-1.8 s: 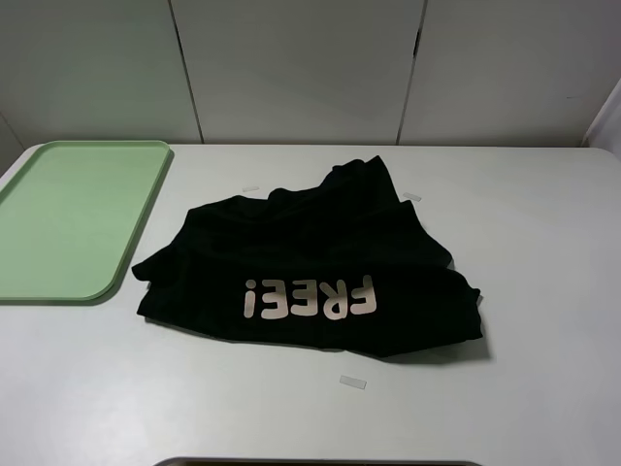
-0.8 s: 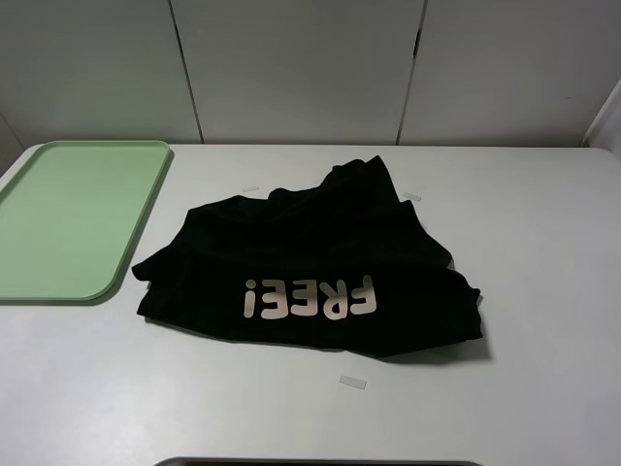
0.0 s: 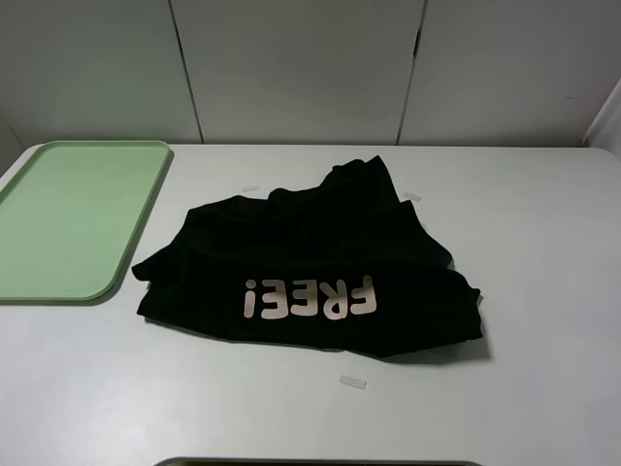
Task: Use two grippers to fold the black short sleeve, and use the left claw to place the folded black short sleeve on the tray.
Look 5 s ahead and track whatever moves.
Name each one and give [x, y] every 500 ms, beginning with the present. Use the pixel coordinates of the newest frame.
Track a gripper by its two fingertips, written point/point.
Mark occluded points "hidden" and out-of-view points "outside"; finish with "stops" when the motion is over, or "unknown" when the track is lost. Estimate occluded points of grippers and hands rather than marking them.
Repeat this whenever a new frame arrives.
left gripper: outside outside [32, 260]/[38, 247] [104, 256]/[103, 244] [163, 259]/[156, 248] [177, 282]/[165, 264] [174, 276]/[159, 263] [171, 273]/[155, 263] [173, 275]/[161, 264] [174, 273]/[165, 264] [157, 275]/[152, 268]
right gripper: outside outside [551, 252]/[543, 238] [516, 276]/[500, 259] [483, 295]/[463, 276] [455, 304]/[444, 287] [451, 311]/[445, 299] [448, 316]/[446, 308] [448, 316]/[446, 308] [448, 316]/[446, 308] [450, 310]/[449, 302]

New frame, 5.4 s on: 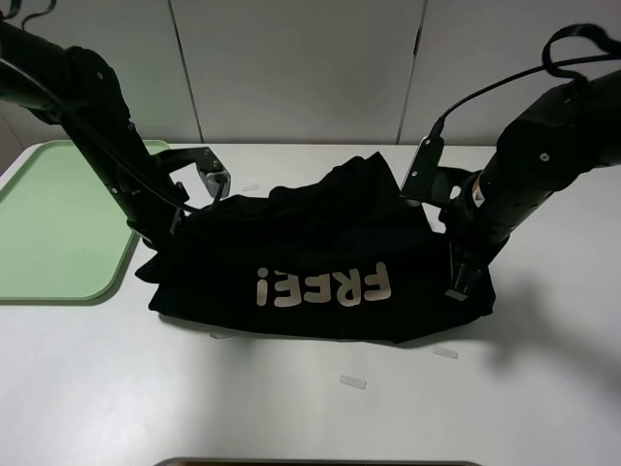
black short-sleeve shirt: [320, 258] [323, 180] [319, 127] [308, 181] [295, 213] [288, 228] [292, 247] [295, 260] [297, 262] [299, 265] [302, 266]
left gripper: [169, 253]/[165, 249] outside outside outside [140, 148]/[137, 143] [139, 183]/[136, 179] [153, 235]/[150, 230] [156, 266]/[153, 261] [161, 272]/[158, 266] [148, 299]/[145, 291] [142, 300]/[134, 291]
right gripper: [455, 297]/[454, 290] outside outside outside [451, 162]/[448, 157] [419, 196]/[416, 191] [421, 226]/[418, 221] [436, 247]/[433, 243] [439, 246]/[434, 242] [446, 270]/[436, 260] [474, 291]/[458, 274]

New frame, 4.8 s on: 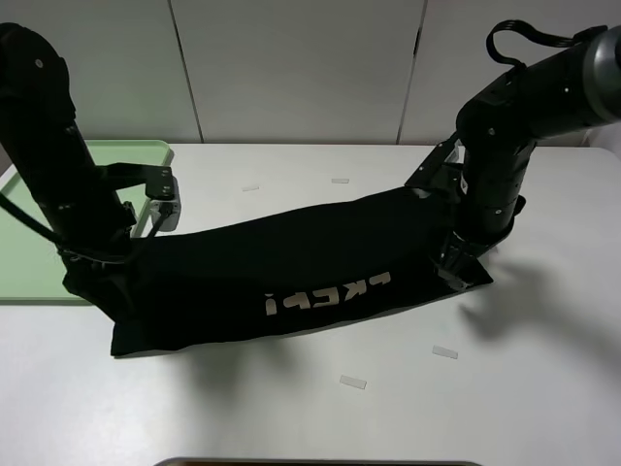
left gripper: [136, 323]/[132, 313] [155, 266]/[148, 258] [180, 185]/[183, 165] [85, 156]/[76, 74] outside outside outside outside outside outside outside
right gripper: [458, 288]/[442, 272] [474, 263]/[460, 248] [434, 143]/[424, 132] outside outside outside outside outside [469, 181]/[557, 201] [406, 169]/[453, 166] [416, 176]/[462, 172]

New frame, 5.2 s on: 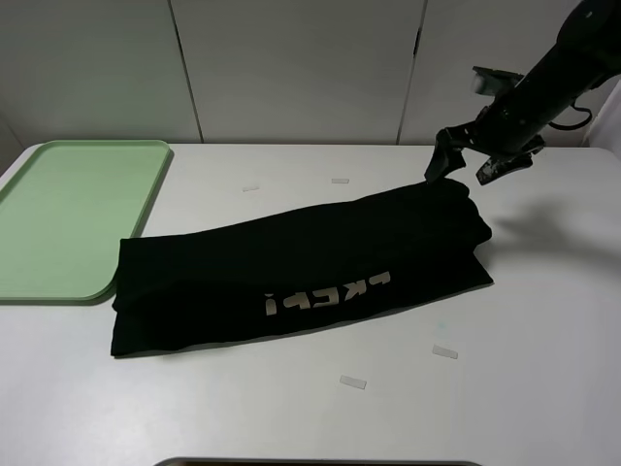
black short-sleeve shirt: [302, 266] [302, 266] [302, 266] [297, 268] [311, 267] [330, 264] [338, 263] [322, 267] [306, 271] [297, 272] [298, 271]
right gripper: [429, 181]/[480, 181] [443, 204]/[483, 211] [436, 210]/[478, 218] [424, 222]/[444, 224] [436, 223]/[447, 223] [452, 221]/[461, 221] [446, 221]/[453, 221] [408, 230]/[415, 230] [373, 242]/[381, 242] [332, 252]/[357, 250] [312, 215]/[344, 208]

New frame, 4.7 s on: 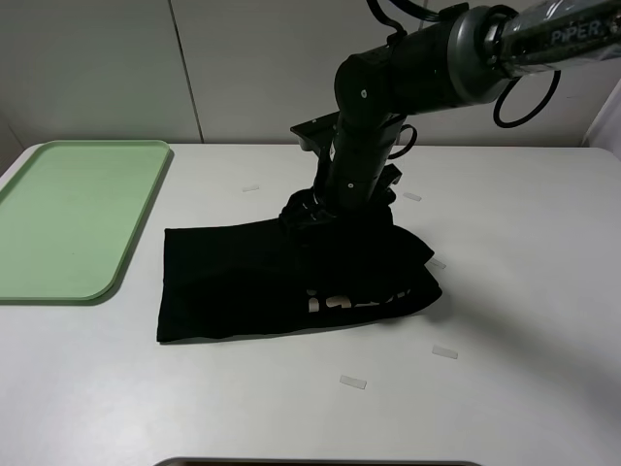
right gripper: [309, 255]/[355, 250] [314, 183]/[336, 175] [403, 191]/[420, 200] [331, 234]/[352, 238] [290, 254]/[313, 256] [275, 256]/[297, 258] [284, 207]/[304, 211] [330, 146]/[362, 155] [491, 64]/[572, 85] outside outside

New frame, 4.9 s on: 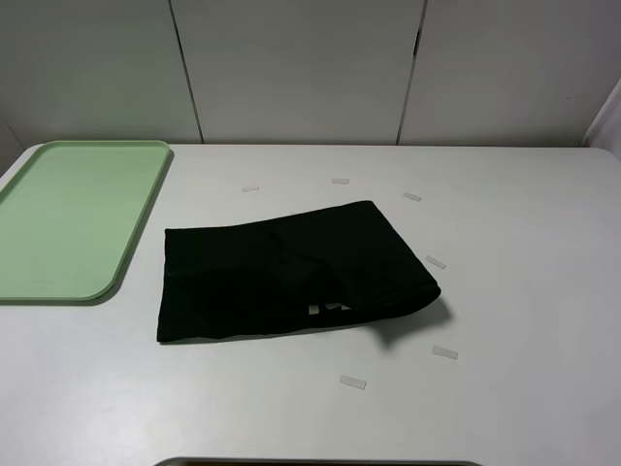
left gripper: outside outside outside outside outside outside outside [76, 267]/[146, 244] [73, 288]/[137, 257] [101, 304]/[155, 270] [145, 300]/[190, 268]

